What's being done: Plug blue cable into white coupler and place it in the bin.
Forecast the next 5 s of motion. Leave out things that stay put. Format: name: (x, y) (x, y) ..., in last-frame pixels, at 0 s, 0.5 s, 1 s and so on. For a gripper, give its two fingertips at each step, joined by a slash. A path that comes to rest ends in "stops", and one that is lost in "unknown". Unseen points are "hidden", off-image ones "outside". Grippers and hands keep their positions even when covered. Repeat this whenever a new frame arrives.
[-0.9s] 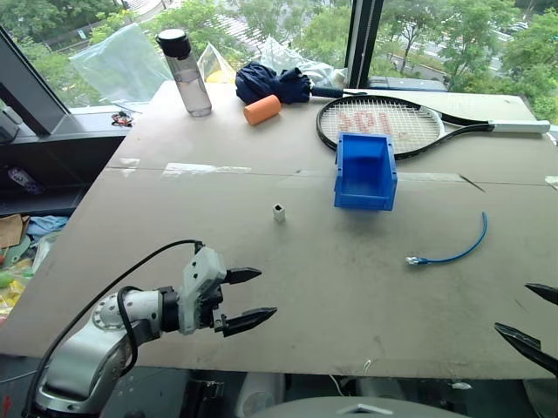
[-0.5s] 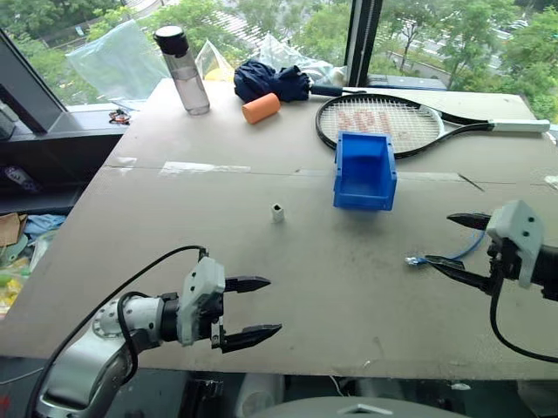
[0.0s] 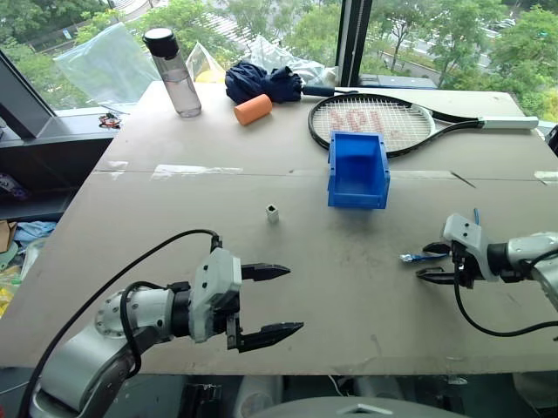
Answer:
blue network cable: (448, 250) (416, 251) (393, 254) (398, 255) (402, 249) (408, 233) (417, 221) (413, 215) (405, 213) (397, 210) (377, 205)
white coupler: (272, 213) hidden hidden (276, 212) (276, 212) (276, 212) hidden (279, 216) (297, 234) (315, 252) (326, 259)
left gripper: (290, 271)/(303, 324) (297, 251)/(312, 295) (308, 234)/(323, 273) (335, 240)/(342, 271) (349, 251)/(351, 258) (353, 243)/(356, 249) (349, 235)/(353, 240) (259, 202)/(280, 220) (287, 226)/(300, 242) (315, 250)/(320, 263) (330, 259)/(331, 272)
right gripper: (423, 249)/(416, 273) (385, 248)/(380, 269) (362, 240)/(356, 268) (409, 272)/(390, 304) (406, 273)/(380, 298) (373, 248)/(352, 257) (367, 225)/(360, 228) (371, 217)/(365, 220) (363, 229)/(358, 234) (356, 241)/(351, 247) (344, 246)/(340, 253)

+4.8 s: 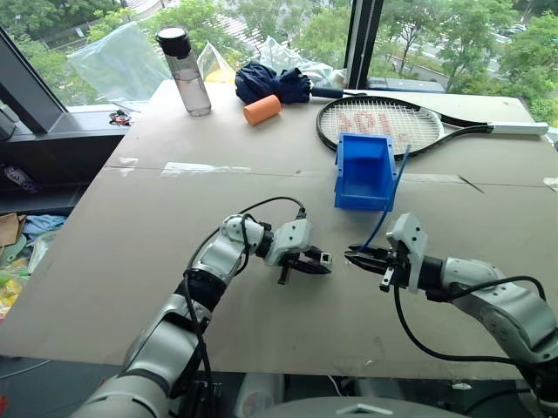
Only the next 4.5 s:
blue network cable: (386, 207) (364, 202) (350, 199) (350, 199) (354, 201) (338, 197) (328, 196) (361, 167) (403, 130) (391, 143)
white coupler: (326, 259) (326, 259) (326, 260) (327, 262) (327, 262) (325, 263) (324, 265) (338, 231) (356, 176) (352, 174)
left gripper: (330, 259)/(331, 272) (330, 259)/(331, 272) (330, 260)/(332, 273) (330, 260)/(332, 273) (330, 260)/(332, 273) (329, 261)/(332, 274) (328, 262)/(331, 275) (314, 250)/(322, 269) (292, 228)/(310, 254) (290, 220)/(310, 245)
right gripper: (349, 246)/(344, 253) (336, 244)/(332, 252) (326, 243)/(323, 251) (322, 243)/(318, 252) (324, 244)/(321, 252) (322, 246)/(319, 255) (319, 248)/(318, 258) (338, 212)/(335, 219) (385, 152)/(373, 161) (409, 145)/(387, 163)

